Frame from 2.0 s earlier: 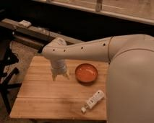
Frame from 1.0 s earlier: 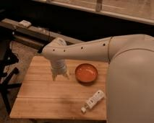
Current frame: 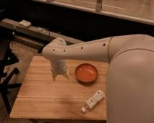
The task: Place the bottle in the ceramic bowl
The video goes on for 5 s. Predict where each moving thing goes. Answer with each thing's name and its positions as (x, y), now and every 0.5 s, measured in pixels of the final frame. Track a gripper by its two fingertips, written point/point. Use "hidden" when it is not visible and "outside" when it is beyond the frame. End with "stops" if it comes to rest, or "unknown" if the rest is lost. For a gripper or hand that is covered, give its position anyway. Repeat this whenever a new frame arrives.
robot's right gripper: (55, 81)/(70, 79) (57, 82)/(71, 78) (61, 86)/(73, 77) (64, 86)/(76, 77) (71, 87)/(82, 78) (73, 89)/(84, 79) (74, 90)/(84, 79) (76, 93)/(84, 80) (81, 95)/(87, 81) (83, 97)/(89, 84) (88, 104)/(94, 90)

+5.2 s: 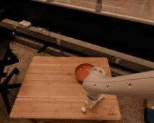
clear plastic bottle with white label: (93, 101) (93, 101) (93, 101) (94, 101) (93, 101) (93, 101) (93, 101) (93, 101) (93, 100) (92, 98) (91, 97)
robot's right gripper: (90, 106)/(96, 93) (92, 110)/(99, 97) (93, 111)/(100, 98) (92, 111)/(99, 99) (92, 110)/(99, 97) (91, 108)/(98, 95) (93, 108)/(100, 95) (93, 108)/(100, 95) (92, 108)/(99, 95) (90, 106)/(97, 93) (88, 104)/(94, 91)

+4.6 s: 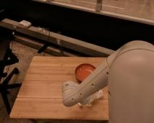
clear plastic bottle with white label: (92, 98) (91, 97) (89, 95) (88, 94) (88, 94) (88, 94) (88, 94) (87, 94) (84, 88) (78, 80) (79, 71)
robot's right gripper: (90, 105)/(96, 92) (87, 103)/(93, 90) (84, 100)/(91, 87) (82, 98)/(87, 86) (81, 97)/(85, 85) (81, 98)/(84, 86) (81, 101)/(84, 89) (82, 97)/(83, 92) (78, 90)/(79, 89) (71, 80)/(71, 79) (73, 70)/(73, 69)

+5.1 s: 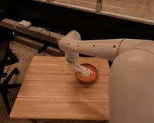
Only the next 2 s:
clear plastic bottle with white label: (80, 69) (79, 67) (78, 67) (76, 67) (75, 67)
robot's right gripper: (73, 68)/(74, 68) (71, 68)/(75, 62) (71, 69)/(76, 61) stops

